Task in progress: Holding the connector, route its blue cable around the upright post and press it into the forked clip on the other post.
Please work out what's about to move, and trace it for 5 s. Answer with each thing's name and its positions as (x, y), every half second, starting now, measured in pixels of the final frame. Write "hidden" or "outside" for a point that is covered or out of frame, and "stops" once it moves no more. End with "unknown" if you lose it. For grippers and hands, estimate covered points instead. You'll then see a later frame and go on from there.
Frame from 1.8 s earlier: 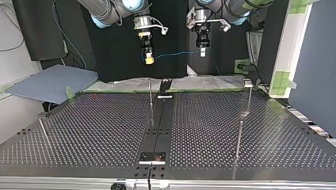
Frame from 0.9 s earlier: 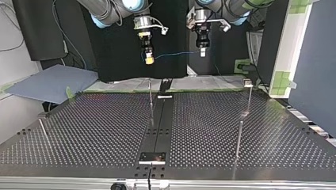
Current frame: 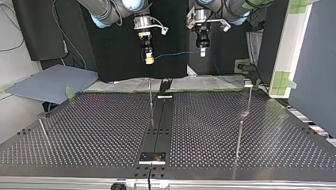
robot's right gripper: (150, 60) (150, 60) (150, 60) (150, 60) (150, 60) (150, 60) (150, 60) (150, 60) (151, 59) (157, 51) (157, 50)

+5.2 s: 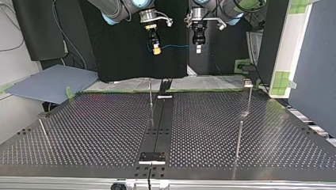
blue cable with connector: (193, 48) (196, 49) (198, 53) (198, 60) (199, 70) (204, 82) (212, 96) (218, 102) (222, 115) (223, 123) (223, 127)
robot's left gripper: (198, 52) (196, 52) (195, 55) (199, 65) (209, 74) (223, 86) (251, 101) (255, 117) (277, 140) (293, 157) (283, 154)
robot's right gripper: (157, 50) (159, 50) (164, 58) (160, 64) (155, 79) (147, 96) (140, 104) (158, 104) (159, 109) (157, 111) (160, 117)

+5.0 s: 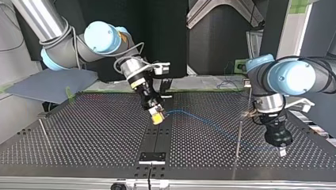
blue cable with connector: (223, 127) (220, 126) (217, 125) (215, 123) (215, 121) (213, 119) (211, 118) (207, 116) (204, 114) (202, 111) (198, 106)
robot's left gripper: (283, 154) (267, 144) (258, 141) (255, 139) (253, 138) (250, 138) (246, 136) (245, 136) stops
robot's right gripper: (160, 117) (160, 117) (162, 114) (166, 108) (166, 102) (159, 101) (154, 96) (151, 90) (143, 83) (139, 75) (135, 63)

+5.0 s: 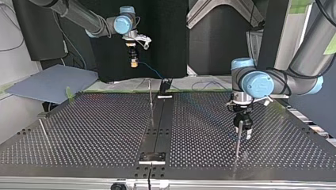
blue cable with connector: (198, 106) (197, 104) (197, 103) (197, 101) (197, 99) (199, 96) (205, 87) (206, 86) (205, 87) (205, 89) (205, 92)
robot's left gripper: (243, 134) (243, 134) (243, 134) (243, 134) (243, 134) (243, 134) (243, 134) (243, 133) (244, 131) (241, 130) (236, 129)
robot's right gripper: (135, 63) (130, 62) (131, 61) (133, 52) (131, 55) (129, 62) (128, 72) stops

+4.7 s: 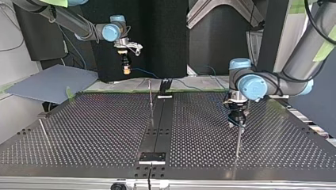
robot's left gripper: (236, 129) (238, 129) (236, 122) (237, 118) (238, 121) (232, 112) (234, 109) (244, 101) (264, 114) (291, 126) (306, 141)

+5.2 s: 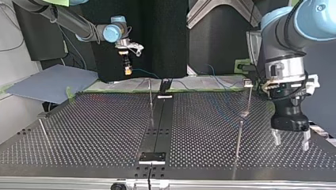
robot's left gripper: (292, 145) (266, 137) (258, 119) (250, 108) (248, 98) (253, 90) (255, 89) (259, 96) (250, 106) (234, 121) (232, 123)

